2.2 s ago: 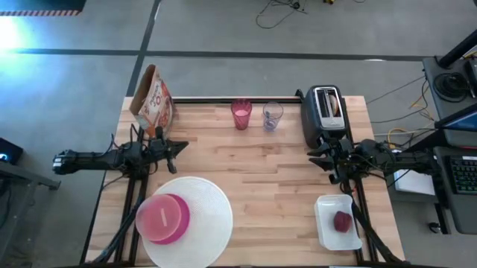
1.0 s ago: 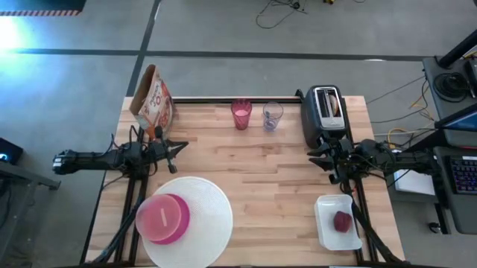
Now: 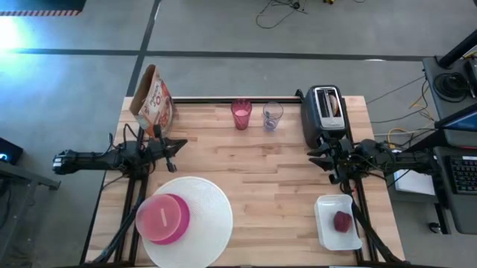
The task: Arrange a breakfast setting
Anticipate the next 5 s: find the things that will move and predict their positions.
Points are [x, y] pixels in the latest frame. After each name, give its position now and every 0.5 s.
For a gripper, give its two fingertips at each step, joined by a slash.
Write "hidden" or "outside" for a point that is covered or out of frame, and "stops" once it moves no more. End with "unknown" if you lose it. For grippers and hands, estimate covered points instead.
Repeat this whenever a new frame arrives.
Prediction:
round white placemat: [186, 223] [186, 223] [186, 223] [186, 223] [186, 223] [186, 223] [186, 223] [186, 223] [186, 223] [194, 221] [203, 214]
magenta plate: [166, 219] [166, 219] [166, 219] [166, 219] [166, 219] [166, 219] [166, 219] [166, 219] [166, 219] [172, 214] [182, 202]
translucent pink bowl: [159, 217] [159, 217] [159, 217] [159, 217] [159, 217] [159, 217] [159, 217] [159, 217] [159, 217] [166, 212] [178, 198]
robot's left gripper: [187, 141]/[187, 141] [187, 140]/[187, 140] [186, 138]/[186, 138] [187, 139]/[187, 139] [192, 139]/[192, 139] [201, 161]/[201, 161] [196, 181]/[196, 181] [194, 202]/[194, 202] [192, 205]/[192, 205] [201, 202]/[201, 202] [212, 196]/[212, 196]

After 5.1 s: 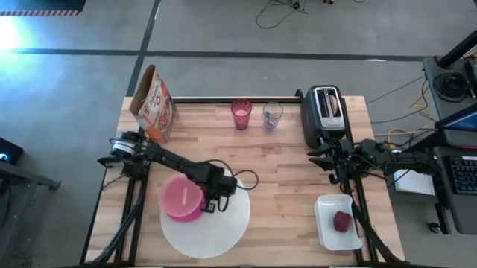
round white placemat: [205, 212] [220, 198] [232, 189] [233, 189] [233, 189] [236, 188] [250, 185] [252, 177] stops
magenta plate: [184, 199] [200, 183] [213, 174] [214, 173] [214, 173] [214, 174] [225, 173] stops
translucent pink bowl: [181, 195] [198, 179] [210, 170] [210, 170] [210, 170] [210, 169] [223, 168] stops
robot's left gripper: [215, 194]/[215, 194] [231, 185]/[231, 185] [249, 166]/[249, 166] [258, 163]/[258, 163] [243, 168]/[243, 168] [238, 180]/[238, 180] [254, 174]/[254, 174] [253, 165]/[253, 165] [255, 168]/[255, 168] [233, 177]/[233, 177] [231, 181]/[231, 181]

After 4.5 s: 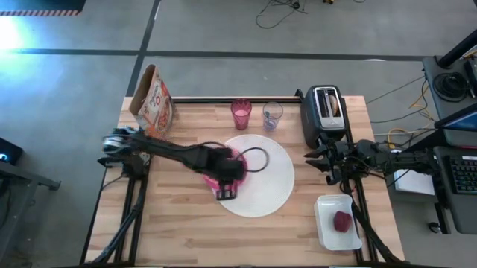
robot's left gripper: [233, 177]/[233, 177] [231, 181]/[231, 181] [228, 186]/[228, 186] [221, 186]/[221, 186] [220, 185]/[220, 185] [218, 185]/[218, 185] [213, 186]/[213, 186] [212, 188]/[212, 188] [204, 191]/[204, 191] [198, 192]/[198, 192] [196, 191]/[196, 191]
robot's right gripper: [305, 161]/[303, 157] [304, 161]/[303, 157] [306, 157]/[305, 153] [305, 147]/[304, 145] [306, 142]/[305, 140] [285, 145]/[286, 143] [273, 146]/[274, 145] [258, 162]/[261, 160] [251, 164]/[256, 162] [239, 164]/[246, 163] [239, 161]/[246, 160]

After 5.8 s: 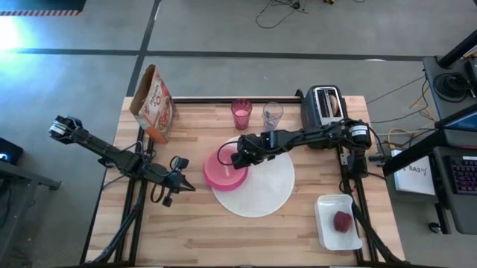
translucent pink bowl: [224, 167] [227, 168] [230, 170] [244, 170] [263, 170] [269, 172] stops
robot's left gripper: [195, 190]/[195, 190] [195, 190]/[195, 190] [197, 190]/[197, 190] [198, 190]/[198, 190] [199, 190]/[199, 190] [200, 190]/[200, 190] [202, 192]/[202, 192] [206, 193]/[205, 196] stops
robot's right gripper: [242, 161]/[244, 161] [242, 160]/[243, 160] [243, 161]/[245, 160] [259, 157]/[260, 157] [275, 159]/[276, 158] [281, 160]/[282, 159] [281, 160]/[284, 158] [286, 159]/[290, 155] [285, 159]/[288, 156] [278, 158]/[281, 155] [280, 162]/[283, 159]

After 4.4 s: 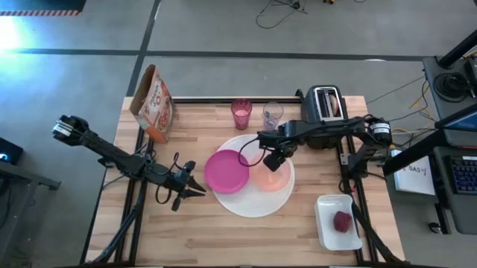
translucent pink bowl: [270, 172] [270, 172] [274, 177] [276, 180] stops
robot's left gripper: [206, 192]/[205, 195] [206, 192]/[205, 195] [207, 191]/[206, 194] [207, 191]/[207, 193] [207, 191]/[207, 193] [209, 190]/[209, 193] [220, 188]/[220, 190] [215, 199]/[214, 201] [213, 196]/[210, 200] [216, 190]/[213, 196] [215, 188]/[212, 193]
robot's right gripper: [277, 158]/[281, 154] [278, 162]/[282, 159] [285, 166]/[285, 166] [285, 169]/[285, 169] [286, 168]/[288, 166] [286, 164]/[289, 162] [275, 165]/[277, 163] [276, 176]/[277, 173] stops

